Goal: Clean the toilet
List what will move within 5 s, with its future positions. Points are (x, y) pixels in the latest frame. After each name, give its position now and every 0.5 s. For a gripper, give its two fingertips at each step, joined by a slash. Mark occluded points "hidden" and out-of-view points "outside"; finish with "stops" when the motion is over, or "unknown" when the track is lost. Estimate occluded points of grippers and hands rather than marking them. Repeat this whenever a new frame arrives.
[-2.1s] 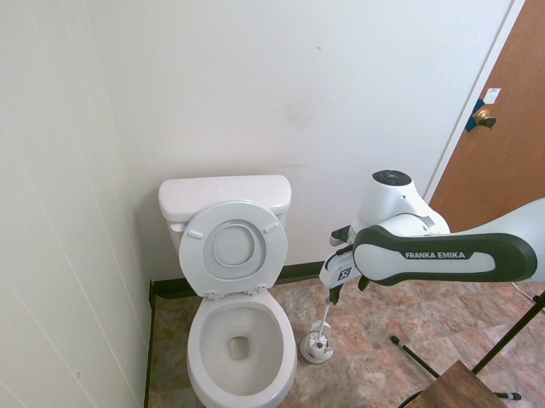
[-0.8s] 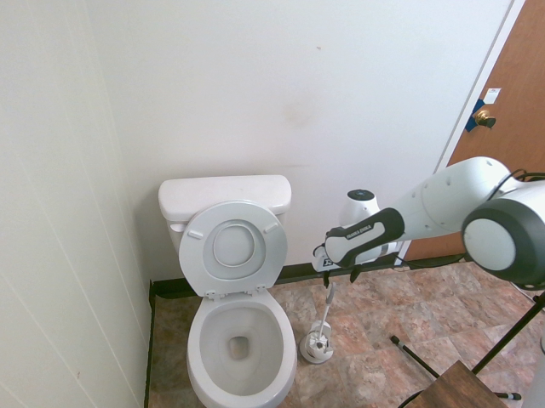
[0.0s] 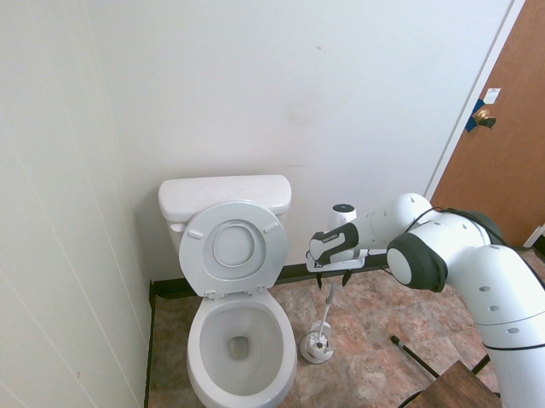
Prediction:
white toilet brush: (323, 321) (323, 321) (323, 321) (323, 321) (323, 321) (324, 317) (325, 312) (327, 305) (330, 291) (315, 289) (281, 302)
robot gripper: (320, 289)/(343, 286) (321, 291)/(343, 290) (322, 293)/(340, 291) (323, 294)/(336, 293) (324, 296)/(332, 295) (326, 292)/(334, 291) (327, 289)/(335, 288) (331, 283)/(338, 282) (336, 272)/(342, 269) (325, 272)/(331, 268) (290, 283)/(295, 279)

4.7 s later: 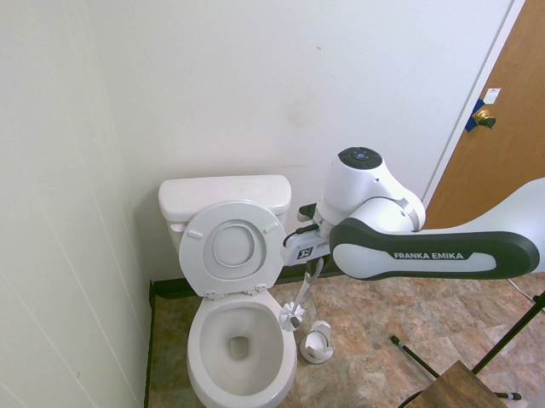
white toilet brush: (299, 299) (266, 305) (251, 315) (237, 326) (223, 338) (222, 352) (237, 356) (255, 337) (254, 321) (247, 321) (241, 332)
robot gripper: (309, 280)/(315, 275) (272, 286)/(278, 282) (252, 300)/(257, 296) (232, 315)/(238, 311) (213, 332)/(219, 328) (211, 353)/(217, 348) (231, 354)/(237, 349) (255, 334)/(261, 330) (256, 312)/(262, 308) (243, 311)/(249, 307) (234, 314)/(240, 310)

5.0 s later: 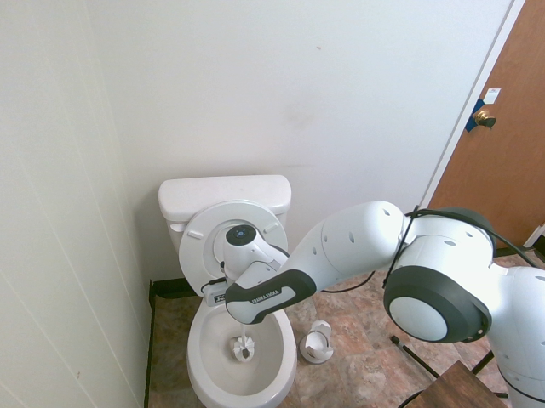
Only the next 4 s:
white toilet brush: (241, 332) (262, 315) (282, 299) (320, 285) (338, 294) (339, 305) (335, 309) (331, 308) (328, 308)
robot gripper: (234, 314)/(240, 310) (261, 295)/(268, 291) (288, 275)/(295, 272) (328, 260)/(336, 258) (345, 269)/(352, 267) (344, 279)/(352, 277) (339, 282)/(347, 280) (334, 280)/(341, 279) (329, 279)/(335, 277)

